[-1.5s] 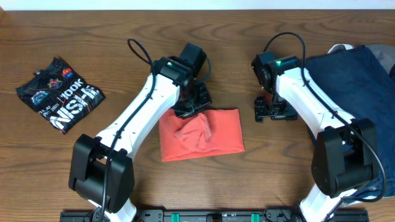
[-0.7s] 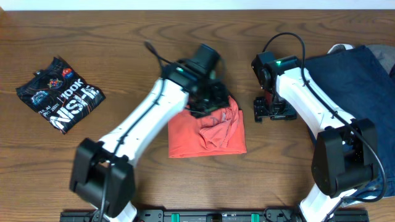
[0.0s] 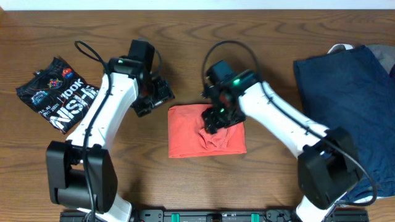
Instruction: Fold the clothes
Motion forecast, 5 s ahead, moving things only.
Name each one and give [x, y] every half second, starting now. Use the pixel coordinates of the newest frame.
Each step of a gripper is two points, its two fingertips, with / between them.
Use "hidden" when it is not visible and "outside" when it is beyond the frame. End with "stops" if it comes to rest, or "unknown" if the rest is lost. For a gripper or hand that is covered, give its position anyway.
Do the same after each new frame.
red folded shirt: [207, 130] [209, 132] [210, 134] [210, 136] [211, 135] [219, 135] [231, 134] [231, 134] [230, 135] [229, 137] [228, 138]
robot's left gripper: [152, 111]/[171, 101] [166, 121]/[185, 113] [174, 137]/[192, 131] [174, 139]/[190, 135] [175, 137]/[191, 133] [177, 137]/[189, 134] [182, 134]/[185, 133] [194, 101]/[197, 101] [203, 111]/[205, 111] [195, 127]/[197, 127] [188, 142]/[188, 142]
robot's right gripper: [206, 131]/[224, 124] [221, 136]/[221, 136] [253, 149]/[257, 148] [247, 126]/[254, 125] [226, 129]/[231, 128] [244, 131]/[244, 131] [263, 131]/[267, 131] [273, 132]/[277, 133] [257, 120]/[262, 121] [257, 121]/[257, 121] [255, 119]/[259, 118]

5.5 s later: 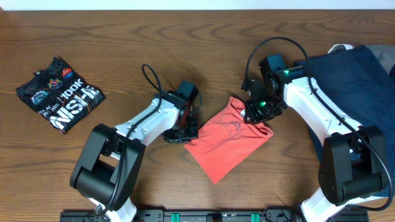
red folded shirt: [228, 138] [228, 138] [236, 135] [234, 132] [232, 130] [231, 127] [231, 127] [229, 128] [203, 106] [170, 78] [114, 66]
robot's left gripper: [189, 141]/[189, 141] [189, 141]/[189, 141] [188, 141]/[189, 141] [188, 115]/[195, 116] [204, 101]/[216, 101] [201, 120]/[213, 120] [195, 92]/[212, 88] [209, 96]/[226, 94] [230, 114]/[235, 114] [203, 85]/[204, 84] [94, 48]/[95, 47]
robot's right gripper: [245, 121]/[249, 120] [249, 124]/[249, 124] [269, 119]/[276, 119] [286, 112]/[294, 113] [265, 131]/[272, 132] [255, 111]/[265, 111] [253, 114]/[266, 113] [254, 118]/[268, 117] [254, 119]/[268, 119] [263, 117]/[277, 117] [276, 114]/[291, 115]

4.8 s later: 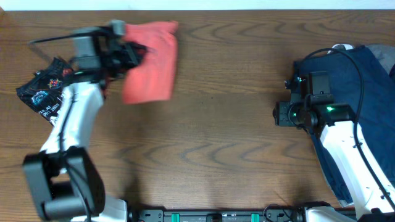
red folded shirt: [150, 62] [60, 72] [54, 86] [47, 94] stops
robot's left gripper: [139, 48]/[140, 47] [44, 61]/[45, 60] [34, 76]/[36, 73] outside/[10, 77] [83, 72]/[103, 57] [148, 125]/[175, 120] [137, 154]/[167, 150] [138, 128]/[173, 133] [125, 131]/[161, 135] stops
robot's right gripper: [274, 112]/[289, 113] [276, 115]/[291, 115] [276, 116]/[291, 116] [275, 116]/[291, 117] [263, 104]/[291, 104] [261, 112]/[288, 114] [263, 141]/[292, 148] [294, 146]/[329, 147] [297, 159]/[332, 161] [296, 165]/[331, 167] [296, 155]/[331, 155]

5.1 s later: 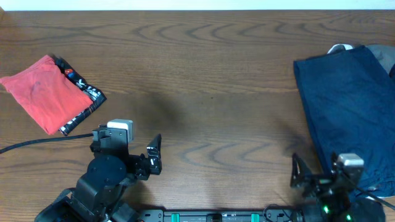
robot's left gripper: [125, 131]/[161, 135] [125, 131]/[162, 135] [125, 131]/[162, 135] [125, 131]/[162, 135] [120, 135]/[156, 138] [99, 143]/[130, 132] [91, 136]/[118, 123] [93, 130]/[123, 121] [98, 128]/[129, 122] stops
robot's right gripper: [294, 149]/[329, 149] [284, 122]/[319, 117] [279, 126]/[312, 121] stops

